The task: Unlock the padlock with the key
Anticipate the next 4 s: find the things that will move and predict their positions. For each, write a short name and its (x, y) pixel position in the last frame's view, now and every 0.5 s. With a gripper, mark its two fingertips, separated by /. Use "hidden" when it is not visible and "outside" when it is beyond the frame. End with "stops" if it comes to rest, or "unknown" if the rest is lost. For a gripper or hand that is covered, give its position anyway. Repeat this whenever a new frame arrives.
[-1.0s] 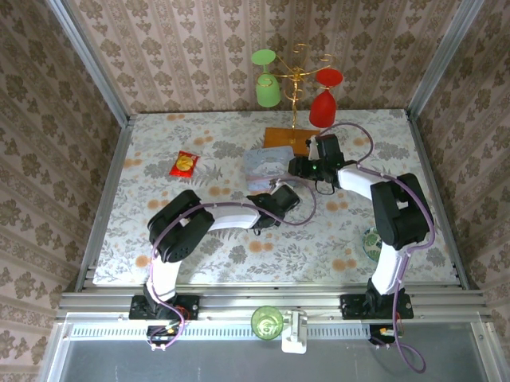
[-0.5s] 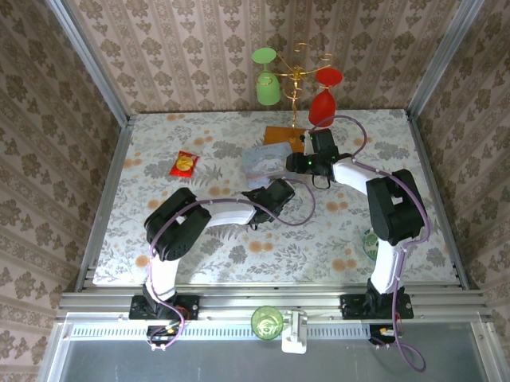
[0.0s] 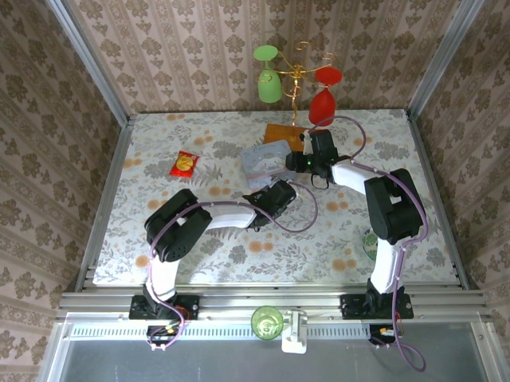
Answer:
robot's left gripper: (272, 194)/(273, 196) (290, 176)/(290, 177) (268, 188)/(274, 192) (282, 182)/(293, 192) (285, 184)/(295, 193) (288, 202)/(291, 204) (267, 216)/(281, 225) (176, 171)/(208, 174) (143, 195)/(171, 193)
robot's right gripper: (287, 162)/(295, 162) (284, 164)/(291, 165) (296, 169)/(305, 170) (309, 175)/(320, 177) (322, 185)/(332, 188) (327, 186)/(337, 189) (330, 189)/(343, 192) (350, 194)/(378, 197) (339, 181)/(366, 181)

